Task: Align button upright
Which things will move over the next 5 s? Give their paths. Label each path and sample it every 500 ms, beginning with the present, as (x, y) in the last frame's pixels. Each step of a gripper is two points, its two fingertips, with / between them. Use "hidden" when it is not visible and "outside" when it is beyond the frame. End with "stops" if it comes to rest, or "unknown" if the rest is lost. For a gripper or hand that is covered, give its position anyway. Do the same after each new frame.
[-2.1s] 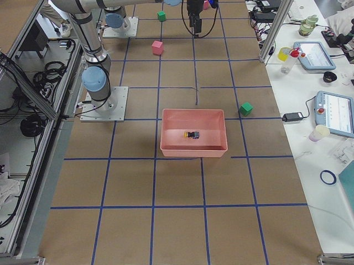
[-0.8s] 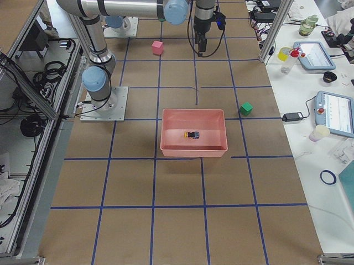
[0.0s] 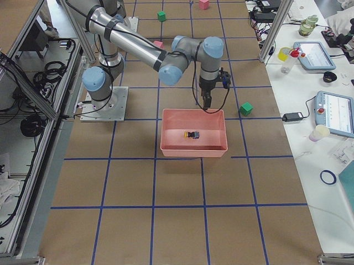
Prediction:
yellow-capped black push button: (192, 135) (192, 135) (192, 135) (192, 135) (192, 134) (193, 133) (197, 118) (203, 98) (205, 79) (198, 62) (193, 51)
robot's right gripper: (200, 113)/(202, 126) (197, 120)/(199, 134) (198, 123)/(199, 136) (197, 126)/(198, 139) (194, 127)/(196, 140) (194, 131)/(195, 137) (200, 126)/(200, 132) (210, 93)/(211, 99) (204, 59)/(205, 63) (199, 48)/(199, 52) (196, 50)/(196, 54)

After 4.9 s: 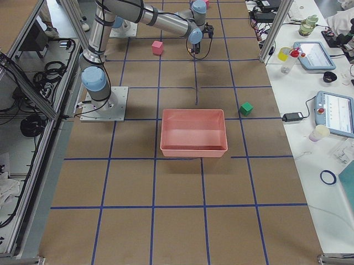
yellow-capped black push button: (194, 50) (192, 53) (190, 56) stops
robot's left gripper: outside outside outside outside outside outside outside/(190, 6) (191, 11)/(192, 19) (189, 27)/(191, 34) (188, 39)/(190, 46) (189, 46)/(190, 54)
robot's right gripper: (196, 49)/(196, 53) (195, 52)/(195, 56) (192, 55)/(193, 59) (193, 47)/(195, 55) (194, 39)/(196, 50) (192, 19)/(196, 30) (191, 16)/(194, 28) (189, 24)/(192, 35) stops

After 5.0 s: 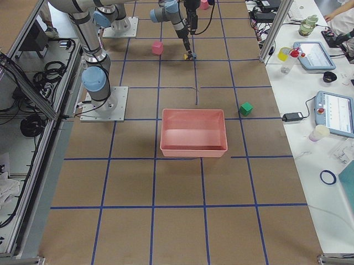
robot's left gripper: (189, 46)/(190, 54) (188, 51)/(190, 58) (189, 55)/(189, 59) (190, 56)/(191, 58) (194, 51)/(197, 52) (195, 49)/(200, 49) (191, 52)/(195, 52) (189, 54)/(194, 55) (188, 57)/(193, 57) (187, 52)/(199, 53) (196, 41)/(209, 40)

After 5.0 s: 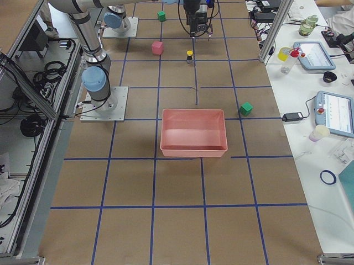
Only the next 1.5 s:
robot's left gripper: (196, 41)/(208, 40) (198, 20)/(209, 22) (199, 2)/(205, 7) outside

